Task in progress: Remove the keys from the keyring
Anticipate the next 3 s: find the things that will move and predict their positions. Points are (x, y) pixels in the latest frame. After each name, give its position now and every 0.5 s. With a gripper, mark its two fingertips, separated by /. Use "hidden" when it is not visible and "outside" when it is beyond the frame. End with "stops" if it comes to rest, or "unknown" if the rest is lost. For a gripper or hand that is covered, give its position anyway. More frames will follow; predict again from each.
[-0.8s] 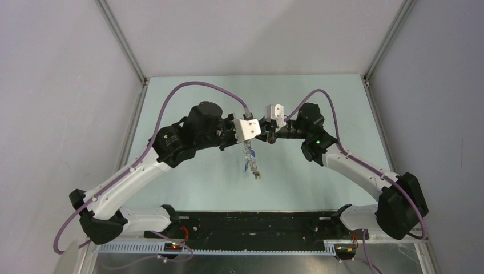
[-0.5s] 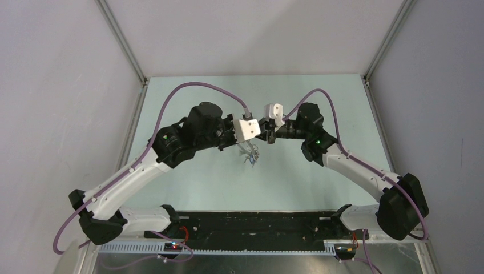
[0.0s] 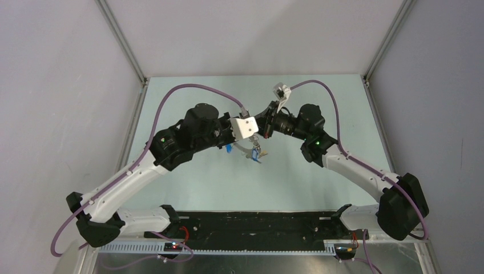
large metal keyring with tagged keys: (247, 147) (255, 155) (260, 162) (262, 167) stops
robot's left gripper: (238, 127)/(238, 127) (240, 130)/(240, 130) (238, 124)/(238, 124) (278, 115)/(278, 115) (299, 103)/(299, 103) (284, 105)/(299, 101) (235, 104)/(249, 105)
robot's right gripper: (243, 122)/(243, 122) (255, 124)/(255, 126) (274, 113)/(278, 115) (314, 118)/(323, 121) (337, 123)/(345, 127) (336, 123)/(348, 127) (331, 119)/(348, 123)

